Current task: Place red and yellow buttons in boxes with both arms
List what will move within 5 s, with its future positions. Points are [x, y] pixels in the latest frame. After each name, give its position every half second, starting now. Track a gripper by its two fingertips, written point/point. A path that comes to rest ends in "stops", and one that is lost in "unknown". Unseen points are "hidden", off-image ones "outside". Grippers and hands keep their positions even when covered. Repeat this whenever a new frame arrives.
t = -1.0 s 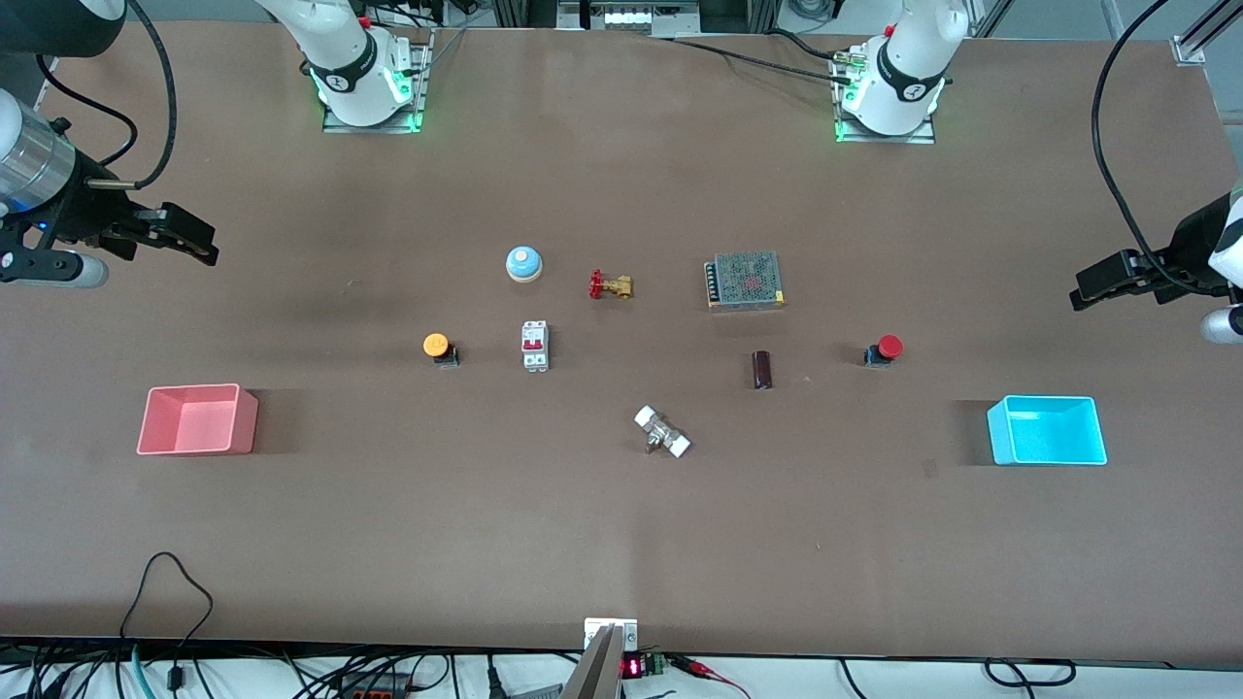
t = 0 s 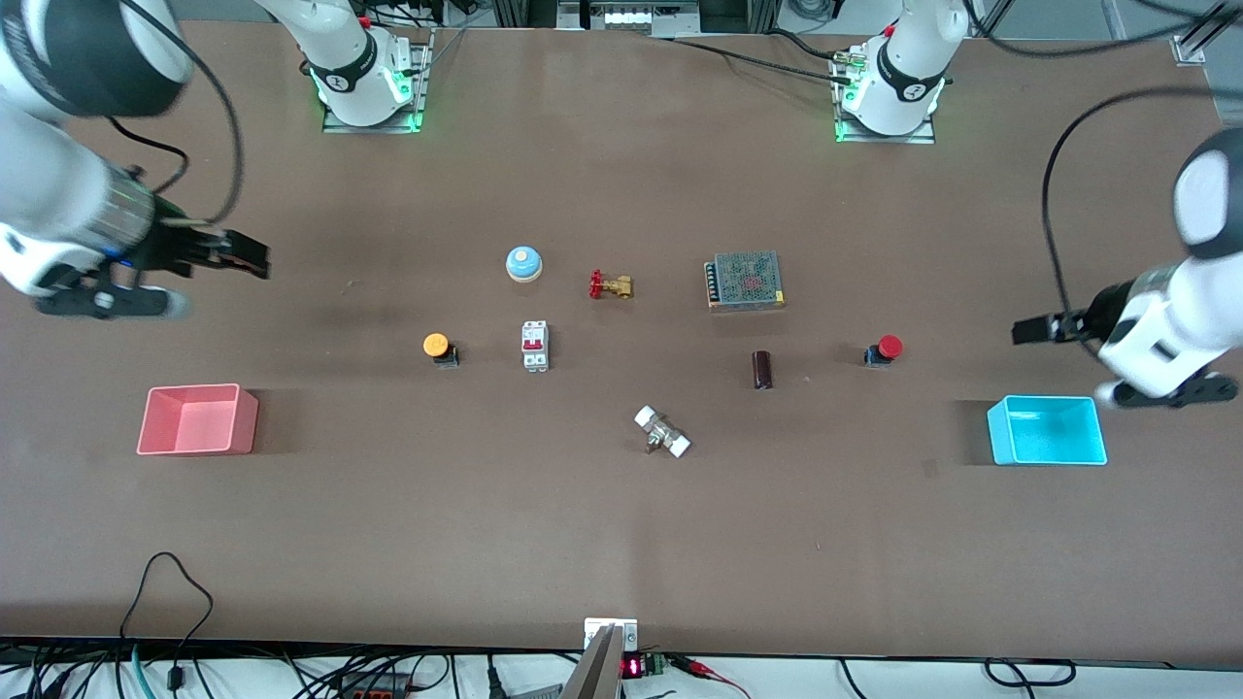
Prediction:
yellow push button: [441, 349] [441, 349] [441, 349] [441, 349] [441, 349] [441, 349] [441, 349] [438, 350] [415, 359] [251, 361] [180, 379]
red push button: [884, 349] [884, 349] [884, 349] [884, 349] [884, 349] [884, 349] [884, 349] [885, 351] [895, 364] [1028, 372] [1069, 400]
robot's left gripper: [1015, 338]/[1082, 333] [940, 385]/[1000, 385] [896, 377]/[950, 380] [871, 362]/[922, 364] [854, 350]/[903, 353] [857, 342]/[906, 347] [858, 344]/[904, 351] [860, 344]/[891, 349] [874, 358]/[896, 361] [1013, 365]/[1037, 363] [1056, 395]/[1081, 394]
robot's right gripper: [194, 272]/[264, 273] [263, 309]/[327, 309] [363, 324]/[420, 329] [392, 342]/[445, 344] [401, 353]/[453, 354] [405, 354]/[456, 352] [417, 356]/[464, 353] [433, 357]/[454, 356] [413, 369]/[433, 367] [241, 369]/[265, 364] [176, 390]/[199, 384]

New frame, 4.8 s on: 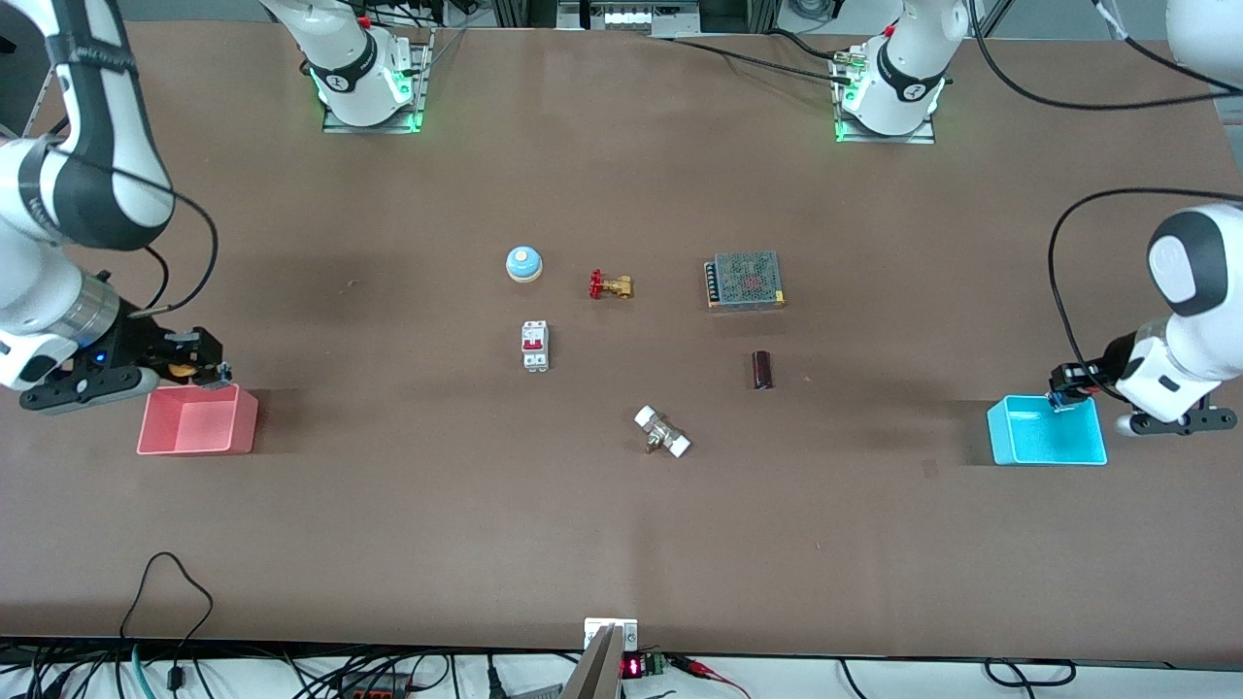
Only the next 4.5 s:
yellow push button: [194, 371] [151, 395] [159, 413] [169, 422] [178, 430] stops
red push button: [1070, 394] [1066, 413] [1055, 421] [1046, 422] stops
robot's left gripper: [1053, 387]/[1079, 385] [1049, 411]/[1073, 410] [1037, 418]/[1060, 417] [1021, 417]/[1044, 417] [1018, 435]/[1070, 433] [1027, 414]/[1094, 418] [1055, 349]/[1128, 347] [1064, 332]/[1135, 327] [1054, 324]/[1125, 319] [1056, 322]/[1128, 319]
robot's right gripper: [187, 381]/[210, 376] [144, 405]/[167, 398] [152, 421]/[174, 415] [164, 435]/[185, 430] [173, 438]/[194, 433] [166, 440]/[204, 431] [164, 441]/[206, 430] [160, 444]/[206, 431] [148, 449]/[199, 435] [118, 436]/[178, 418]

